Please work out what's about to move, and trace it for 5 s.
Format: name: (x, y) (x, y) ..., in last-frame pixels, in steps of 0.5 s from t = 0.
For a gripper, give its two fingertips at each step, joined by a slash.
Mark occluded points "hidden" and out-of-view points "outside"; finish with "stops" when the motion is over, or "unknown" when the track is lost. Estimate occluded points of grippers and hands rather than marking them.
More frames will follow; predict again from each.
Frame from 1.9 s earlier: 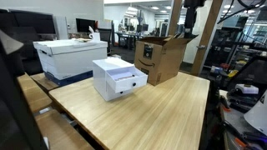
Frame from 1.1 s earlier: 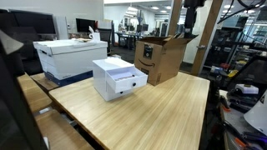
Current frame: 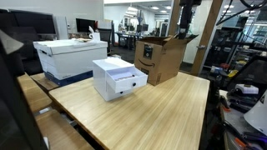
gripper: (183, 37)/(181, 40) (173, 39)/(171, 41) (164, 41)/(161, 44) (158, 42)/(155, 46) (152, 43)/(151, 47) (148, 43)/(147, 47) (141, 43)/(139, 47) (135, 46)/(132, 51) (134, 46)/(132, 51) (134, 47)/(132, 52) (132, 51)/(129, 56)

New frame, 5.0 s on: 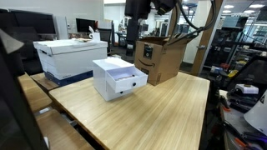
gripper: (132, 51)/(129, 56) (130, 54)/(126, 60) (126, 58)/(123, 66) (125, 62)/(121, 69) (125, 64)/(121, 71) (127, 67)/(124, 75) (128, 70)/(125, 78) (128, 70)/(125, 78) (127, 72)/(124, 81) (126, 75)/(124, 83) (124, 74)/(125, 83)

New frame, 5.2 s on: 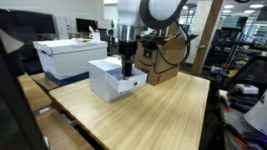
gripper: (124, 74)/(126, 83) (125, 75)/(125, 83) (125, 75)/(124, 83) (125, 77)/(123, 84) (124, 76)/(123, 83) (125, 77)/(124, 84) (125, 77)/(126, 84) (124, 77)/(128, 84) (123, 77)/(129, 84) (123, 79)/(127, 84) (124, 80)/(127, 84)

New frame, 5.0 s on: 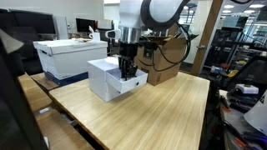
white and brown snack packet: (127, 78) (127, 75) (127, 72) (127, 68) (123, 62) (119, 57) (116, 58) (115, 60) (115, 59) (114, 58) (113, 56)
gripper: (124, 80)/(127, 84) (124, 79)/(128, 83) (123, 73)/(127, 77) (123, 67)/(126, 71) (119, 61)/(123, 64) (115, 57)/(119, 60) (112, 58)/(116, 60) (111, 60)/(115, 63) (110, 59)/(115, 61) (110, 58)/(115, 60) (109, 56)/(114, 58)

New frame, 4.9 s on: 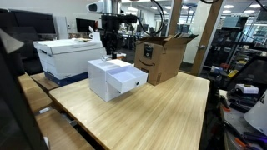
white and brown snack packet: (113, 57) (113, 55) (113, 66) (114, 64) (116, 62) (116, 63) (117, 64) stops
gripper: (109, 57)/(114, 59) (108, 55)/(113, 57) (109, 66)/(113, 68) (108, 63)/(113, 65) (112, 61)/(116, 63) (112, 62)/(117, 64) (113, 63)/(118, 66) (112, 64)/(117, 66) (109, 59)/(120, 63) (114, 50)/(124, 55) (126, 48)/(135, 52)

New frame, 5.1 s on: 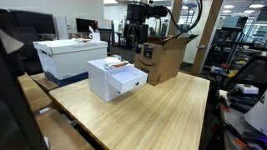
white and brown snack packet: (116, 65) (116, 65) (116, 65) (116, 65) (116, 65) (116, 65) (115, 64) (111, 63) stops
white drawer with black knob: (127, 79) (127, 79) (127, 79) (127, 79) (127, 79) (127, 79) (124, 78) (119, 75) (117, 73) stops
gripper: (128, 49)/(137, 53) (140, 60)/(147, 63) (145, 66)/(148, 68) (148, 72)/(149, 72) (149, 76)/(150, 76) (147, 81)/(148, 82) (136, 80)/(137, 81) (129, 77)/(130, 77) (127, 72)/(127, 72) (124, 71)/(125, 71) (124, 71)/(125, 71)

